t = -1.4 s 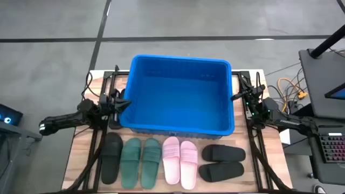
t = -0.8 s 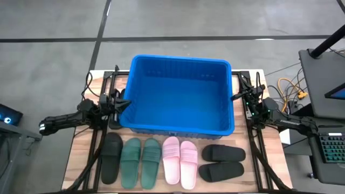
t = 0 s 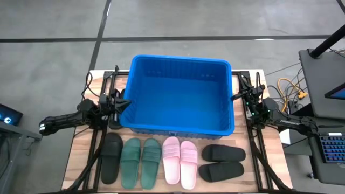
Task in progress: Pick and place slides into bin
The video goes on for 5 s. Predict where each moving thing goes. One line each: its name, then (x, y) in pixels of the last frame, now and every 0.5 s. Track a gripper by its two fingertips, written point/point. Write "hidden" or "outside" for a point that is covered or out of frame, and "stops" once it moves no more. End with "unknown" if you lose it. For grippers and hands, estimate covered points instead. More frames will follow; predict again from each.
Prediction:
robot's left gripper: (131, 102)/(131, 102) (131, 102)/(131, 102) (131, 102)/(131, 102) (131, 102)/(131, 102) (131, 102)/(131, 102) (131, 102)/(131, 102) (130, 102)/(130, 102) (130, 102)/(130, 102) (129, 98)/(129, 98) (128, 98)/(128, 98) (128, 93)/(128, 94)
robot's right gripper: (240, 78)/(240, 78) (240, 78)/(240, 78) (240, 78)/(240, 78) (240, 78)/(240, 78) (240, 78)/(240, 78) (240, 78)/(240, 78) (240, 78)/(240, 78) (240, 78)/(240, 78) (239, 78)/(239, 78) (231, 84)/(231, 84) (238, 89)/(237, 87)

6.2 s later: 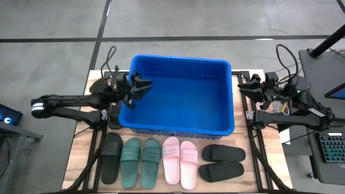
robot's left gripper: (147, 80)/(145, 85) (144, 71)/(141, 76) (144, 79)/(142, 85) (128, 78)/(130, 82) (122, 85)/(125, 89) (113, 92)/(116, 95) (108, 98)/(113, 100) (108, 103)/(113, 105) (110, 97)/(113, 99) (115, 97)/(116, 101) (115, 98)/(116, 102)
robot's right gripper: (238, 90)/(237, 86) (235, 91)/(234, 87) (234, 92)/(233, 88) (234, 93)/(233, 89) (233, 93)/(232, 90) (233, 93)/(232, 90) (232, 92)/(232, 88) (230, 92)/(230, 89) stops

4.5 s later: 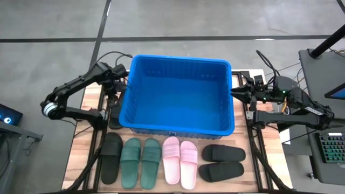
black slide sandal: (119, 109) (120, 109) (120, 109) (120, 109) (120, 107) (119, 104) (118, 101) (116, 91) (112, 73) (120, 56) (131, 39)
blue plastic bin: (178, 95) (184, 96) stops
robot's left gripper: (115, 97)/(116, 101) (115, 98)/(116, 102) (117, 102)/(117, 106) (119, 105)/(119, 108) (119, 107)/(119, 109) (116, 109)/(116, 109) (115, 106)/(115, 106) (116, 97)/(116, 97) (110, 80)/(110, 80) (113, 58)/(113, 58) (130, 50)/(130, 50)

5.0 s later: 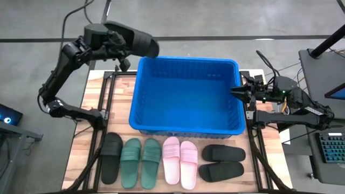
black slide sandal: (131, 39) (147, 46) (162, 54) (166, 63) (170, 72) (172, 78) (170, 80) (168, 82) (170, 83) stops
robot's left gripper: (130, 50)/(130, 50) (145, 56)/(145, 56) (160, 61)/(160, 61) (176, 69)/(176, 69) (177, 75)/(177, 75) (177, 80)/(177, 80) (177, 79)/(177, 79) (174, 81)/(174, 81) stops

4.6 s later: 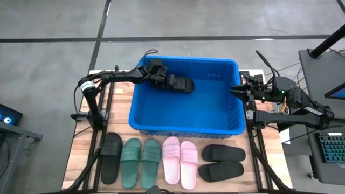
robot's left gripper: (176, 81)/(176, 81) (174, 81)/(174, 81) (173, 80)/(174, 80) (170, 77)/(172, 78) (174, 79)/(175, 82) (169, 76)/(171, 76) (173, 83)/(176, 83) (173, 87)/(176, 87) (172, 87)/(175, 87) (175, 87)/(178, 87) (177, 88)/(177, 88)

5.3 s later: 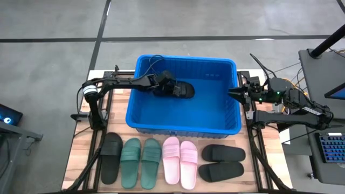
black slide sandal: (174, 89) (169, 87) (166, 84) stops
robot's left gripper: (176, 88)/(176, 88) (172, 87)/(172, 87) (169, 81)/(169, 81) (171, 80)/(171, 80) (171, 80)/(171, 80) (170, 80)/(170, 81) (169, 79)/(174, 81) (184, 74)/(185, 76) (180, 84)/(180, 84) (167, 89)/(167, 89) (161, 91)/(161, 91)

